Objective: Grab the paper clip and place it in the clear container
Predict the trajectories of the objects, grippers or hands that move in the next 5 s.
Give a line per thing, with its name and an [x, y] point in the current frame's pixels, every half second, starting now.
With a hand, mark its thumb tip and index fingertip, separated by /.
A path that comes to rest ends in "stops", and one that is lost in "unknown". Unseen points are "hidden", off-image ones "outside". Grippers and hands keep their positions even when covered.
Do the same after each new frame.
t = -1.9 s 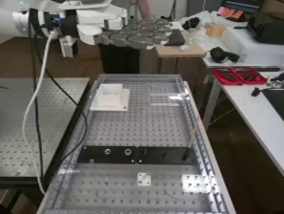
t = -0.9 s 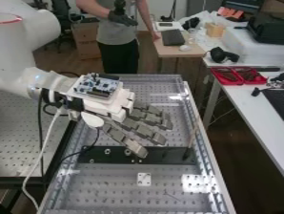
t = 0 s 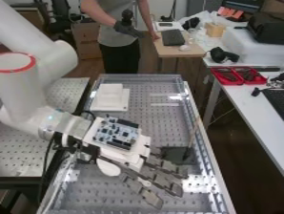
five-fingered robot hand: [153, 157]/[162, 155] [155, 158]/[163, 158] [155, 158]/[163, 158] [156, 158]/[163, 159] [156, 158]/[163, 159] [156, 159]/[164, 160] [156, 159]/[163, 160] [155, 159]/[162, 161] stops
human hand in black glove on the left: [138, 33]/[145, 36] [139, 34]/[146, 36] [139, 36]/[146, 38] [139, 37]/[146, 40] [138, 37]/[145, 40] [138, 38]/[144, 41] [137, 39]/[144, 41] stops

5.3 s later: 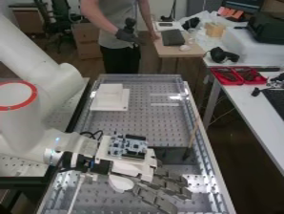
five-fingered robot hand: [155, 161]/[161, 164] [155, 161]/[161, 163] [156, 161]/[163, 163] [159, 135]/[166, 135] [162, 103]/[170, 101] [164, 71]/[174, 66] [170, 55]/[180, 51] [176, 75]/[185, 72] [177, 87]/[187, 85] [175, 82]/[189, 77] [166, 64]/[185, 58]
human hand in black glove on the left: [138, 40]/[146, 44] [138, 41]/[146, 44] [138, 41]/[146, 44] [139, 32]/[147, 34] [141, 21]/[148, 21] [143, 9]/[149, 8] [145, 13]/[152, 11] [148, 22]/[155, 21] [149, 25]/[156, 24] [145, 16]/[152, 17] [139, 5]/[146, 5]
bare human hand on the right: [153, 39]/[159, 39] [153, 39]/[159, 39] [153, 39]/[159, 39] [153, 39]/[159, 39] [153, 39]/[159, 39] [153, 39]/[159, 39] [153, 39]/[159, 39] [153, 39]/[159, 39] [153, 39]/[159, 39] [157, 39]/[165, 36] [161, 41]/[170, 37]

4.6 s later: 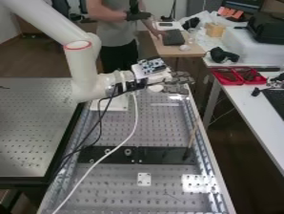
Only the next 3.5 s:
five-fingered robot hand: [174, 81]/[189, 75] [163, 60]/[184, 54] [158, 55]/[182, 50] [154, 52]/[179, 48] [153, 51]/[179, 48] [153, 51]/[178, 47] [152, 50]/[178, 47] [152, 53]/[177, 52]
human hand in black glove on the left: [145, 14]/[151, 15] [138, 2]/[145, 3] outside outside outside outside outside outside
bare human hand on the right: [158, 39]/[166, 36] [162, 41]/[170, 38] [163, 42]/[171, 38] [164, 42]/[172, 38] [164, 42]/[172, 38] [164, 42]/[172, 38] [164, 42]/[172, 38] [140, 37]/[145, 39]

